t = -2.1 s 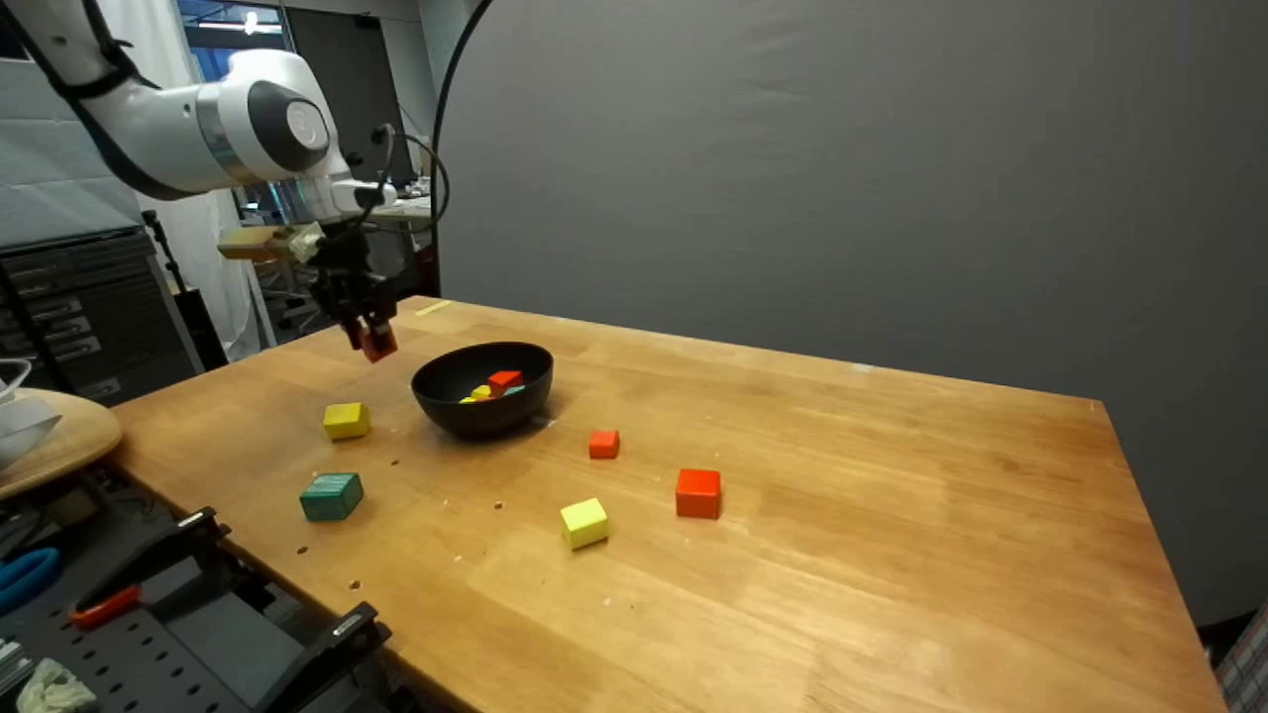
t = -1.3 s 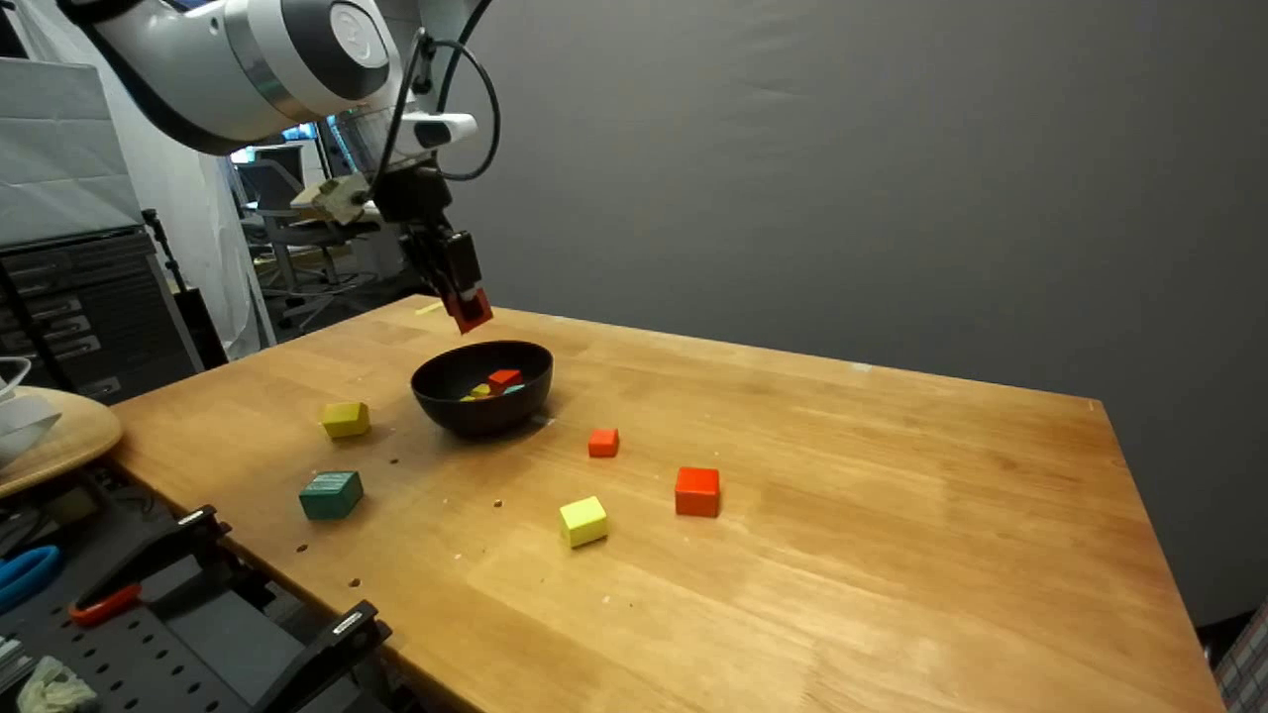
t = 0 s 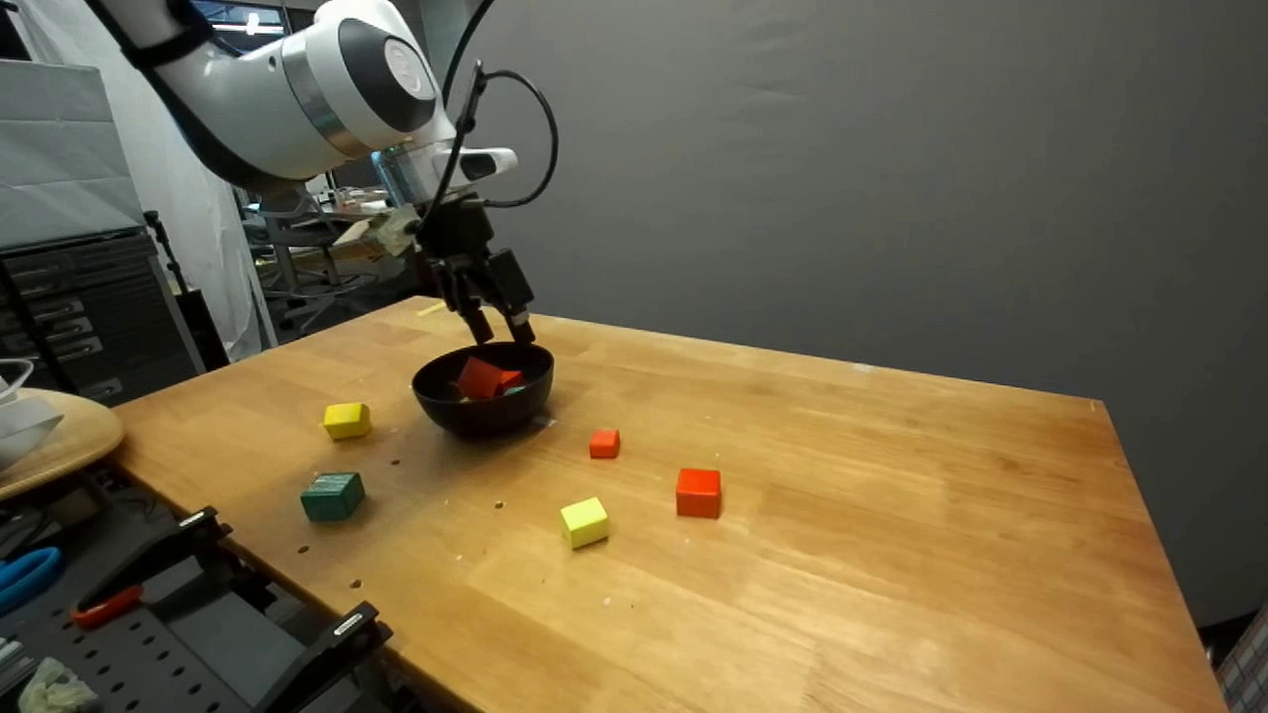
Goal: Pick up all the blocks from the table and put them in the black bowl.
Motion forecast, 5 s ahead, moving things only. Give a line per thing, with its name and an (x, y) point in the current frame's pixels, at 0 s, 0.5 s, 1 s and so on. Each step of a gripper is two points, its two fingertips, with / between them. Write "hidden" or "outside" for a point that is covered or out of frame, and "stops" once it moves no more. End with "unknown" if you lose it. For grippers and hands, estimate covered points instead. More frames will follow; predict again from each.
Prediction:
large red cube: (697, 493) (697, 493) (697, 493) (697, 493) (697, 493) (697, 493) (635, 437) (568, 377) (522, 344) (529, 378) (529, 378)
gripper: (526, 342)/(486, 340) (647, 355)/(602, 338) (660, 375)/(617, 354) (676, 466)/(655, 419) (664, 502)/(665, 451) (701, 516)/(703, 481) (693, 431)/(690, 408) (576, 314)/(567, 300) (531, 357)/(520, 342) (616, 350)/(587, 327) (621, 418)/(599, 384)

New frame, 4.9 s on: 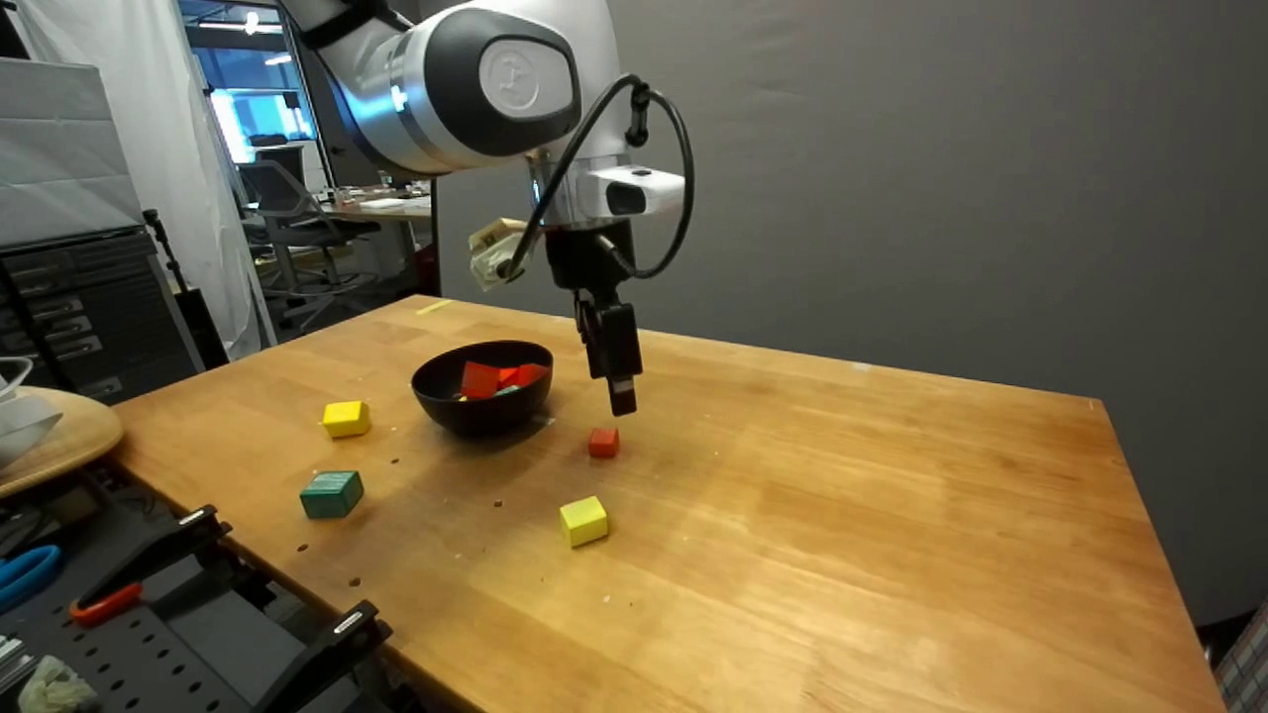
small red block: (604, 444) (604, 444) (604, 444) (598, 389) (592, 335) (563, 349) (533, 363) (505, 376) hidden hidden (505, 376)
gripper: (627, 410)/(603, 378) (599, 445)/(590, 403) (612, 467)/(607, 436) (614, 454)/(612, 437) (603, 348)/(599, 333) (528, 352)/(524, 341) (503, 374)/(499, 349) (557, 448)/(541, 412) (560, 468)/(521, 432) (574, 496)/(531, 454) (591, 541)/(566, 493)

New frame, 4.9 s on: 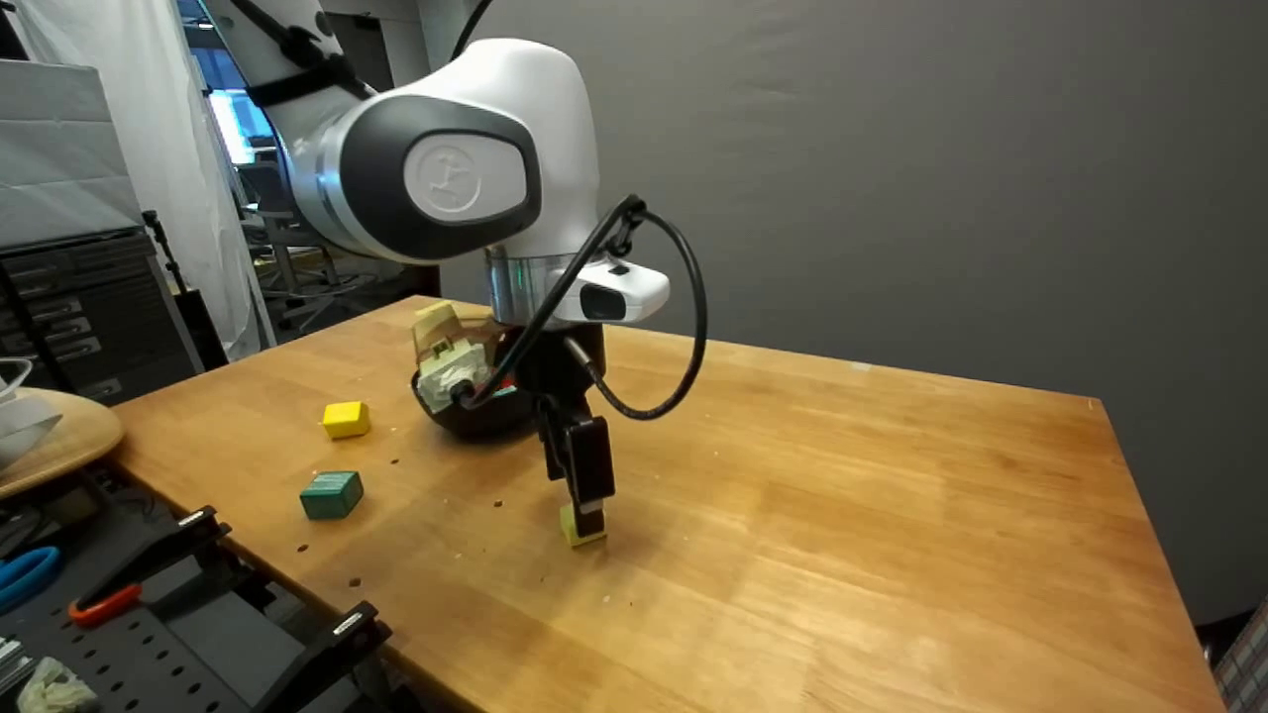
pale yellow block: (584, 521) (587, 509) (541, 427) (470, 309) (499, 366) stops
gripper: (592, 529)/(560, 479) (587, 534)/(578, 507) (581, 394)/(572, 378) (467, 304)/(460, 291) (493, 341)/(476, 312) (474, 365)/(456, 329) (385, 420)/(383, 379) (346, 448)/(355, 402) (352, 481)/(362, 432) (330, 524)/(344, 477) (326, 523)/(333, 499)

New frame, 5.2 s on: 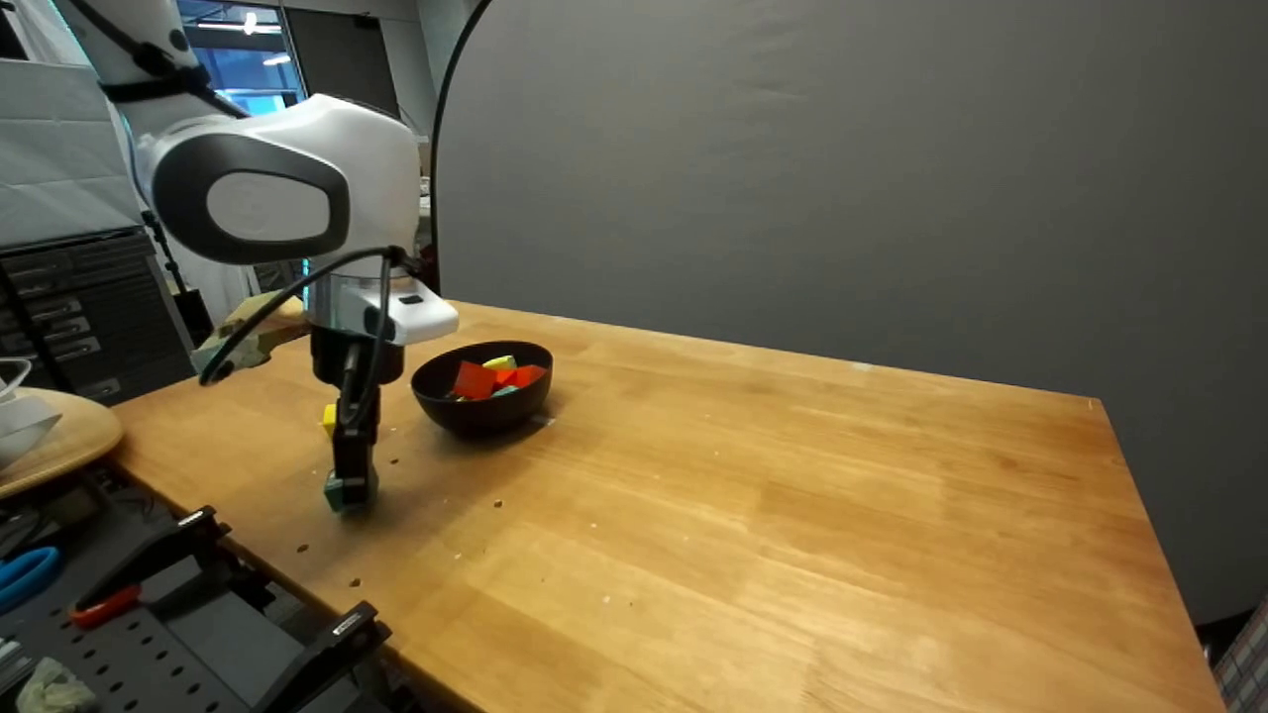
green block: (351, 489) (436, 374) (504, 330) (520, 374) stops
gripper: (354, 502)/(358, 479) (444, 382)/(437, 366) (515, 332)/(506, 316) (554, 364)/(533, 342) (538, 367)/(509, 341) (457, 333)/(426, 308) (377, 348)/(349, 325) (384, 430)/(356, 407) (381, 424)/(350, 401) (356, 421)/(329, 395) (339, 420)/(316, 394)

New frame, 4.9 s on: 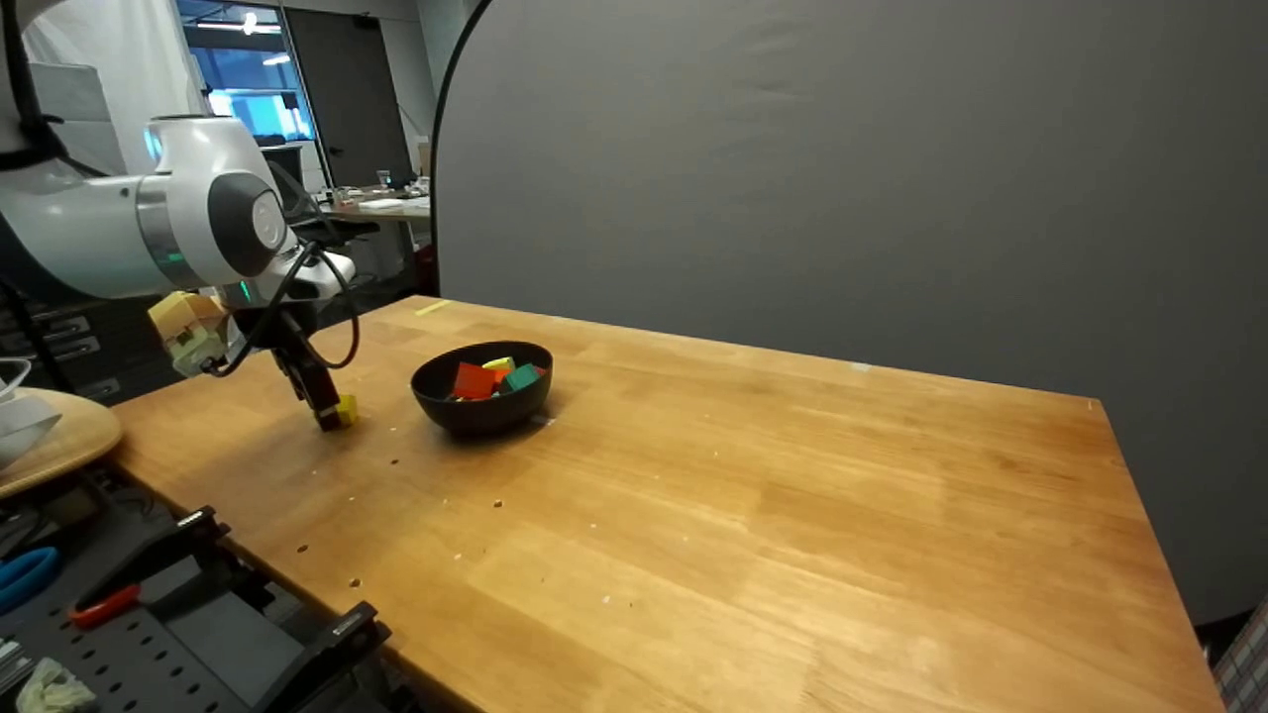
deep yellow block: (337, 410) (335, 410) (313, 414) (309, 416) (311, 420) (321, 402) (355, 307) (451, 258) (527, 349) (506, 362) (485, 375)
gripper: (330, 424)/(306, 396) (382, 404)/(373, 394) (353, 427)/(342, 410) (336, 426)/(324, 396) (317, 440)/(313, 414) (327, 428)/(323, 408) (360, 337)/(355, 313) (462, 285)/(457, 259) (535, 372)/(527, 349) (533, 382)/(517, 362) (500, 377)/(479, 357)

